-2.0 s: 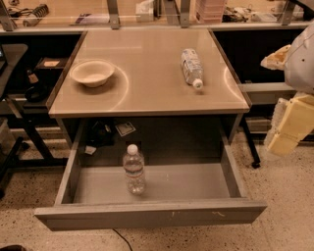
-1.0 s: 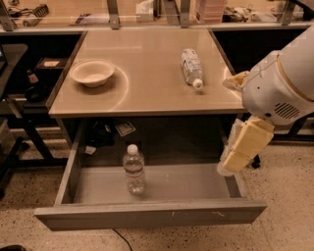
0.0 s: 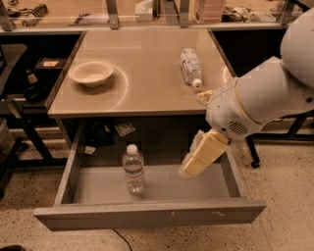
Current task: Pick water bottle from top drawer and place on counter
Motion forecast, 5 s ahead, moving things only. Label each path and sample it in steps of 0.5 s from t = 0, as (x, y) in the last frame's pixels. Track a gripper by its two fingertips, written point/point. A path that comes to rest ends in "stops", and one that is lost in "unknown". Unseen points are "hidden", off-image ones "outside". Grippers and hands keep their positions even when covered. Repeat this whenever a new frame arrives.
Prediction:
robot gripper with yellow fingers: (184, 175)/(197, 97) (166, 178)/(181, 108) (160, 182)/(174, 116) (149, 188)/(165, 123) (139, 191)/(159, 127) (135, 189)/(153, 128) (131, 186)/(148, 129) (128, 185)/(144, 131) (124, 184)/(139, 132) (124, 176)/(136, 140) (125, 168)/(132, 149)

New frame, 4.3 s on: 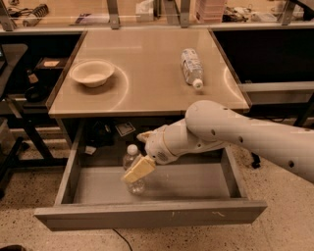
clear water bottle with red-striped label: (134, 171) (135, 169) (134, 169) (132, 164) (128, 148) (130, 127) (133, 106) (136, 92) (135, 91) (133, 74) (132, 57)
robot gripper with yellow fingers: (124, 179)/(137, 137) (124, 170)/(134, 146) (124, 167)/(132, 148) (121, 163)/(129, 143) (115, 147)/(124, 126) (115, 123)/(124, 104) (117, 100)/(127, 81) (119, 86)/(129, 66) (118, 85)/(129, 65) (119, 67)/(128, 49) (119, 50)/(128, 32)

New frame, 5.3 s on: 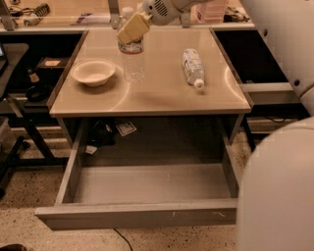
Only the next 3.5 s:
clear water bottle with red-striped label: (131, 46) (134, 49) (138, 51) (141, 55) (142, 56) stops
robot gripper with yellow fingers: (119, 38)/(128, 21) (123, 40)/(131, 24) (128, 44)/(134, 28) (130, 47)/(137, 31) (132, 48)/(139, 33) (132, 48)/(139, 28) (133, 48)/(139, 24) (132, 49)/(139, 11)

